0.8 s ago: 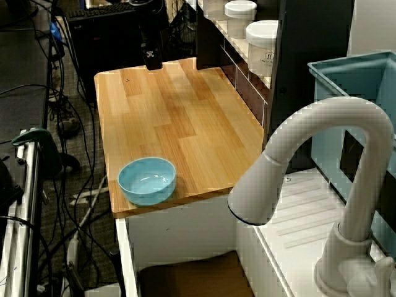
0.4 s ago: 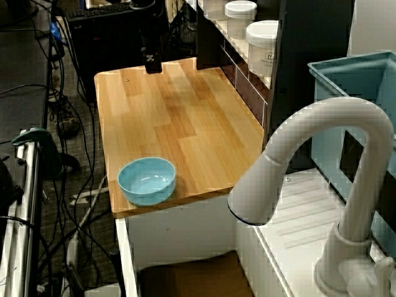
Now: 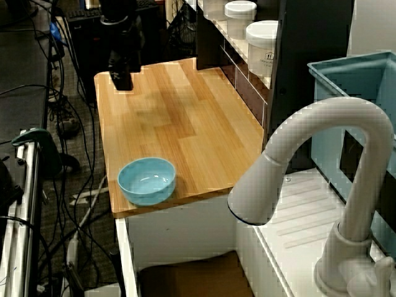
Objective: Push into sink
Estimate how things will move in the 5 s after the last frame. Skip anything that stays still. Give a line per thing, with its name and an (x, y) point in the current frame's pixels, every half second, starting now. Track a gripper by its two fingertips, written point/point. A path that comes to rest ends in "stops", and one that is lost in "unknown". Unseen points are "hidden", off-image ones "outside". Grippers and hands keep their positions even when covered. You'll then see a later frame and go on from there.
light blue bowl: (147, 181) (147, 181) (147, 181) (147, 181) (149, 181) (152, 183) (156, 184) (161, 186) (199, 237) (216, 263) (217, 264)
black robot gripper: (124, 89)/(134, 72) (125, 102)/(141, 85) (121, 120)/(145, 106) (116, 136)/(142, 121) (114, 150)/(142, 135) (119, 161)/(147, 145) (123, 172)/(153, 156) (129, 182)/(159, 165) (138, 194)/(169, 177) (144, 190)/(173, 173) (149, 175)/(175, 157)

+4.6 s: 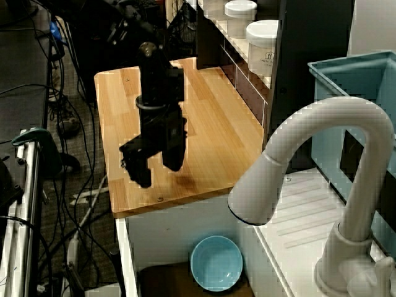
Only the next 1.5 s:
black robot gripper: (145, 186)/(174, 170) (149, 172)/(175, 154) (154, 158)/(176, 138) (158, 144)/(177, 123)

